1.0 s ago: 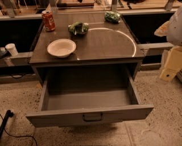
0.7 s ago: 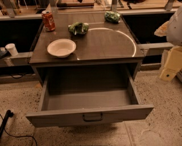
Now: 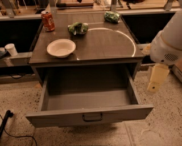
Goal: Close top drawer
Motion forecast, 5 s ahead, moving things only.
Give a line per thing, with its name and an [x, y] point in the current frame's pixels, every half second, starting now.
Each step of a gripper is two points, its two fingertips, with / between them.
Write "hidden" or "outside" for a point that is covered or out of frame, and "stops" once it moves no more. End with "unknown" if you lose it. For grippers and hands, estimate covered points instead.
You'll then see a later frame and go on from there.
grey drawer with black handle: [90, 96] [90, 96] [90, 96] [90, 96] [90, 96] [90, 96] [90, 96] [89, 92] [89, 88] [89, 86] [89, 86]
robot gripper with yellow fingers: [150, 93]/[142, 52] [138, 102]/[134, 75] [129, 100]/[129, 92] [128, 102]/[127, 98] [124, 110]/[123, 106] [121, 115]/[120, 111] [119, 119]/[118, 115] [123, 128]/[118, 107] [127, 137]/[119, 100] [124, 132]/[118, 100] [119, 119]/[116, 104]

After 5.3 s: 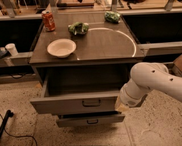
grey drawer with black handle: [89, 87] [89, 86] [89, 85] [89, 85] [89, 84] [88, 78] stops
robot gripper with yellow fingers: [116, 110]/[115, 107] [115, 108]/[114, 105] [113, 106]/[113, 102] [112, 106]/[112, 103] [111, 106]/[110, 103] [113, 117]/[111, 90] [113, 120]/[111, 86] [112, 109]/[112, 94] [113, 101]/[112, 98] [112, 101]/[112, 95] [111, 104]/[111, 91]

